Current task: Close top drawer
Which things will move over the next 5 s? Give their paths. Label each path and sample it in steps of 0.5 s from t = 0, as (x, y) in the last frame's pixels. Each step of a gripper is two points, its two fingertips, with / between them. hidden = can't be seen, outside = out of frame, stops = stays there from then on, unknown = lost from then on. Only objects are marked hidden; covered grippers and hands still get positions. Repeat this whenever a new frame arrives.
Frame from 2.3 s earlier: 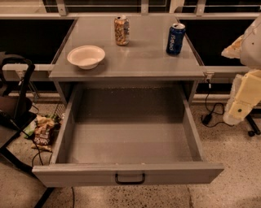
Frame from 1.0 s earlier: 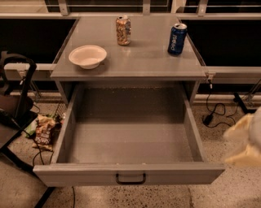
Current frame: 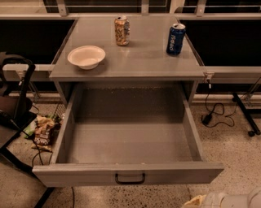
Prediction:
gray drawer with black handle: (129, 132) (129, 129) (129, 126) (129, 125) (128, 120) (128, 115) (128, 112) (128, 108) (128, 105) (128, 102) (128, 100)
robot gripper: (182, 206)/(184, 206) (173, 193)/(172, 197) (164, 179)/(161, 186) (162, 175)/(161, 181) (160, 169)/(160, 173) (160, 162)/(160, 166) (160, 154)/(160, 157) (160, 146)/(160, 149) (160, 137)/(160, 141) (159, 130)/(159, 133) (157, 124)/(158, 126)

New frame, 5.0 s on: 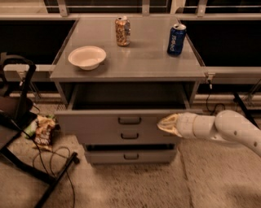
gray drawer with black handle: (128, 100) (128, 99) (128, 98) (128, 97) (128, 94) (128, 91) stops
robot gripper: (157, 124)/(158, 126) (158, 122)/(158, 125) (159, 121)/(159, 124) (160, 118)/(157, 134) (164, 109)/(158, 142) (166, 103)/(158, 143) (159, 108)/(155, 129) (154, 109)/(153, 116) (153, 109)/(153, 112) (154, 110)/(154, 112) (163, 115)/(164, 119)

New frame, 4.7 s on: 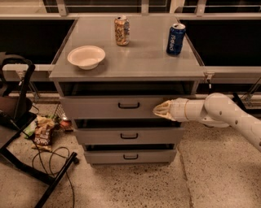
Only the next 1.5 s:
robot gripper: (154, 110)/(154, 113) (168, 118)/(168, 122) (182, 126)/(183, 131) (192, 131)/(193, 136)

